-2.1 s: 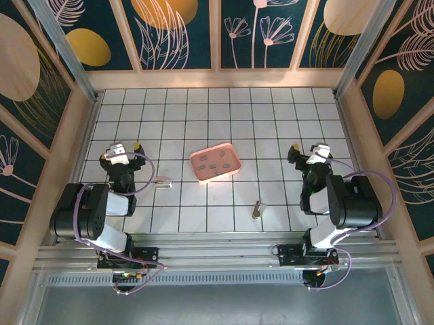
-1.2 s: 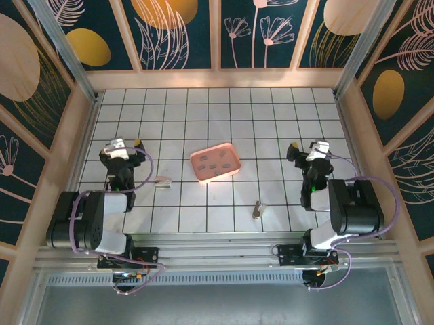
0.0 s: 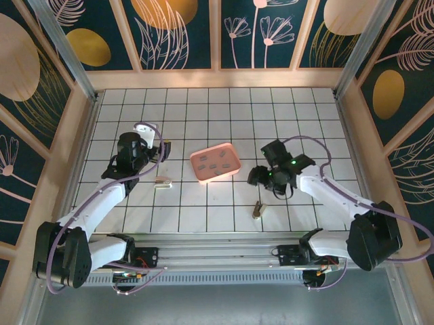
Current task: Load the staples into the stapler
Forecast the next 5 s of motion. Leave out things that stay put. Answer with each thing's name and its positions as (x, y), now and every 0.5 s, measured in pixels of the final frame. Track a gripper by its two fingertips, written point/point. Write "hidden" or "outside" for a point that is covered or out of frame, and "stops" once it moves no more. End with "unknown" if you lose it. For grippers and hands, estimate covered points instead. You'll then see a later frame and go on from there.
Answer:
beige mini stapler: (258, 210) (258, 210) (259, 210) hidden (213, 152) (197, 151) (196, 150) (196, 150) (198, 150) (202, 158) (203, 158)
robot's left gripper: (147, 136)/(166, 141) (147, 140)/(166, 145) (147, 140)/(166, 145) (160, 132)/(176, 138) (180, 137)/(192, 145) (184, 138)/(195, 146) (186, 140)/(197, 148) (193, 144)/(196, 147) (194, 145)/(196, 147) (200, 156)/(201, 159) (200, 157)/(200, 160)
robot's right gripper: (252, 182)/(270, 188) (254, 209)/(268, 213) (256, 212)/(262, 214) (236, 171)/(242, 170) (207, 157)/(212, 153) (195, 154)/(200, 150) (193, 153)/(198, 149) (194, 153)/(199, 148) (203, 160)/(212, 149) (205, 166)/(209, 153) (204, 162)/(209, 151)

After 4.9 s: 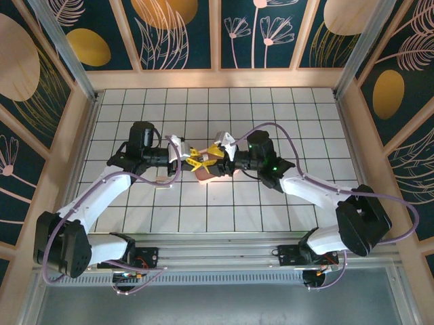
beige mini stapler: (202, 158) (206, 158) (205, 152) (202, 140) (200, 138) (199, 135) (199, 133) (214, 135) (227, 142) (240, 152) (252, 160)
robot's left gripper: (200, 157)/(200, 160) (199, 156)/(199, 159) (196, 151)/(197, 154) (193, 142)/(194, 145) (191, 138)/(192, 141) (189, 136)/(191, 139) (190, 137)/(192, 139) (183, 128)/(197, 147) (184, 132)/(199, 155) (187, 138)/(200, 161) (187, 138)/(201, 162)
robot's right gripper: (204, 163)/(208, 151) (223, 148)/(230, 143) (224, 145)/(229, 148) (220, 134)/(222, 140) (215, 131)/(217, 136) (214, 128)/(217, 133) (206, 124)/(208, 127) (214, 126)/(215, 127) (251, 133)/(253, 132) (251, 153)/(252, 151) (249, 152)/(249, 150)

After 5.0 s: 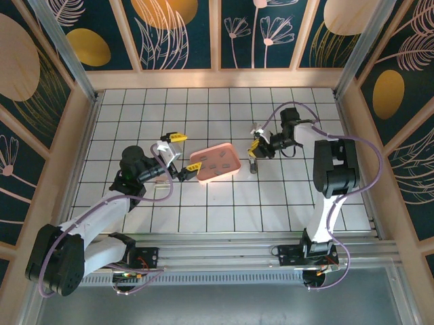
pink mini stapler: (163, 182) (163, 182) (163, 182) (163, 182) (163, 182) (163, 182) (163, 182) (163, 182) (163, 181) (162, 165) (170, 145)
robot's left gripper: (187, 138)/(201, 162) (187, 138)/(201, 162) (183, 136)/(199, 157) (159, 139)/(181, 144) (157, 162)/(177, 152) (157, 182)/(170, 165) (161, 188)/(171, 173) (161, 187)/(168, 177) (163, 184)/(167, 178) (162, 165)/(166, 161) (171, 146)/(175, 148)
robot's right gripper: (249, 152)/(250, 150) (250, 151)/(251, 148) (253, 148)/(256, 141) (237, 149)/(245, 144) (211, 148)/(219, 145) (208, 145)/(216, 143) (209, 147)/(218, 145) (211, 146)/(219, 144) (213, 147)/(221, 145) (212, 142)/(220, 140) (207, 137)/(214, 134)

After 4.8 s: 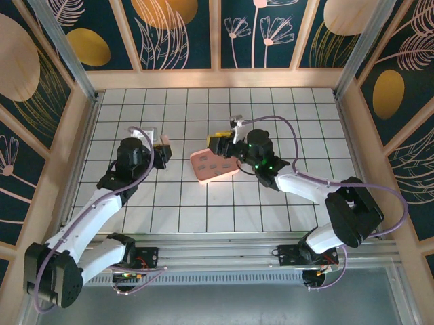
pink mini stapler: (163, 143) (183, 148) (185, 149) (185, 148) (188, 153) (197, 164) (199, 169) (198, 171) (197, 171) (200, 171) (206, 170)
robot's left gripper: (163, 146)/(168, 146) (181, 149)/(185, 153) (184, 151)/(187, 154) (185, 151)/(187, 155) (181, 147)/(188, 156) (187, 154)/(190, 165) (191, 163)/(192, 175) (194, 165)/(194, 177) (195, 166)/(195, 173) stops
robot's right gripper: (208, 138)/(216, 135) (197, 142)/(203, 136) (188, 149)/(195, 143) (186, 149)/(190, 144) (189, 148)/(191, 146) (199, 161)/(200, 157) (201, 168)/(201, 164) (200, 170)/(200, 166) (199, 170)/(199, 166) (202, 171)/(202, 167) (216, 171)/(216, 166)

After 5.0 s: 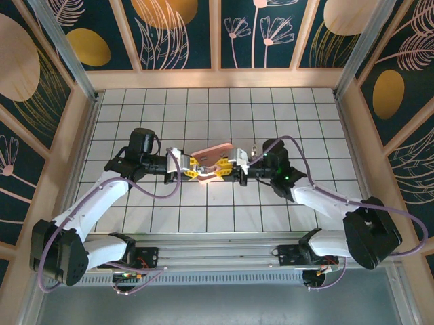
pink mini stapler: (206, 170) (210, 162) (207, 153) (204, 147) (202, 144) (221, 148) (243, 152) (261, 156) (264, 156) (268, 156) (270, 156)
robot's left gripper: (198, 166)/(197, 171) (197, 158)/(197, 164) (194, 152)/(196, 157) (193, 146)/(195, 151) (191, 146)/(193, 151) (186, 140)/(193, 152) (189, 141)/(196, 153) (172, 135)/(186, 142) (165, 136)/(180, 140) (165, 135)/(180, 139) (166, 131)/(181, 135)
robot's right gripper: (216, 171)/(217, 166) (225, 166)/(228, 159) (226, 160)/(231, 155) (216, 142)/(219, 143) (214, 137)/(215, 137) (224, 135)/(225, 135) (238, 145)/(240, 143) (265, 145)/(267, 143) (270, 150)/(271, 149) (269, 150)/(270, 148) (269, 146)/(270, 144)

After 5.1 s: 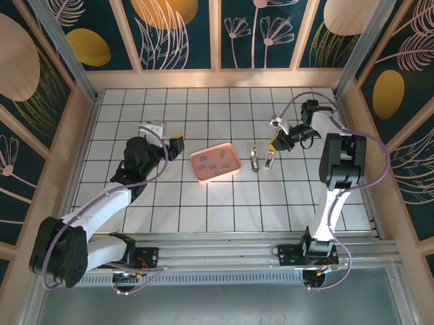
robot's right gripper: (270, 146)/(270, 144) (271, 144)/(275, 140) (276, 131)/(287, 129) (269, 158)/(280, 162) (268, 159)/(279, 163) (266, 154)/(277, 157) (267, 154)/(275, 156) (269, 157)/(274, 157) (267, 159)/(278, 159) (251, 145)/(263, 144) (220, 155)/(230, 152)

